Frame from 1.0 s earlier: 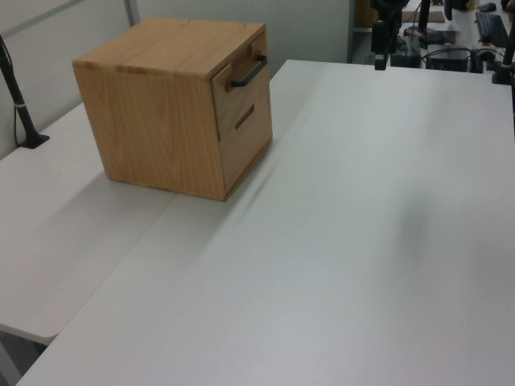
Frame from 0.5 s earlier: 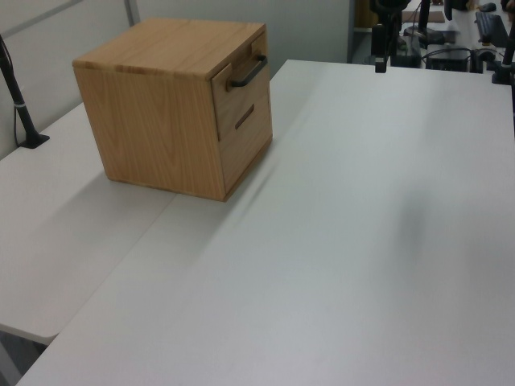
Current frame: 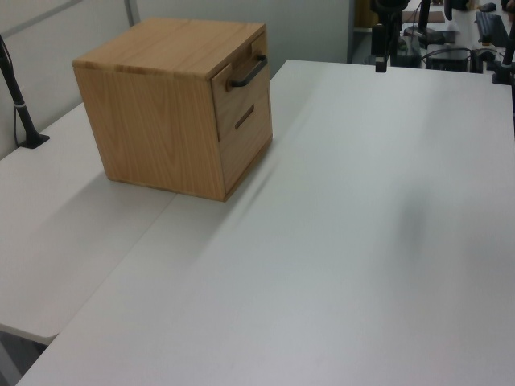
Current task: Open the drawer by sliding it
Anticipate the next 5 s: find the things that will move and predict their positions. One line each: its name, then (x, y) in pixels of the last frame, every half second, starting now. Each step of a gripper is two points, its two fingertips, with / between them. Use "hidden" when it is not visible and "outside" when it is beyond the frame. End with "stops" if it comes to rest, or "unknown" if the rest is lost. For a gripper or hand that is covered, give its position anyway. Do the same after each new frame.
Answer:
wooden drawer with black handle: (216, 84) (216, 84) (216, 84) (216, 84) (216, 84) (216, 84) (216, 84) (217, 84) (226, 84) (244, 86) (260, 87)
gripper: (392, 57)/(381, 73) (375, 54)/(362, 69) (336, 59)/(306, 58) (308, 67)/(277, 48) (284, 75)/(258, 55) (262, 79)/(242, 61) (257, 75)/(243, 62) (259, 75)/(244, 62) (268, 76)/(254, 63) (290, 76)/(275, 64) (310, 76)/(294, 65)

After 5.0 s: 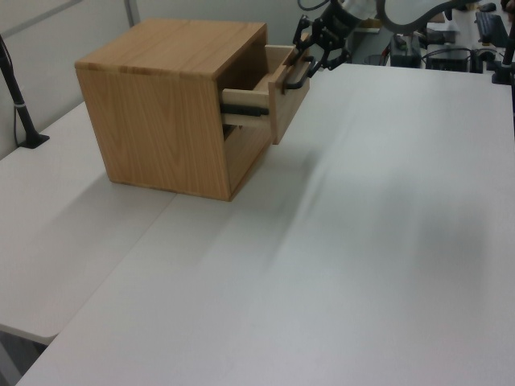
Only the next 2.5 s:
wooden drawer with black handle: (260, 87) (275, 87) (283, 87) (291, 89) (296, 89) (300, 90)
gripper: (309, 76)/(293, 65) (326, 76)/(311, 65) (335, 75)/(319, 64) (348, 77)/(330, 66) (371, 80)/(337, 66) (397, 55)/(367, 54)

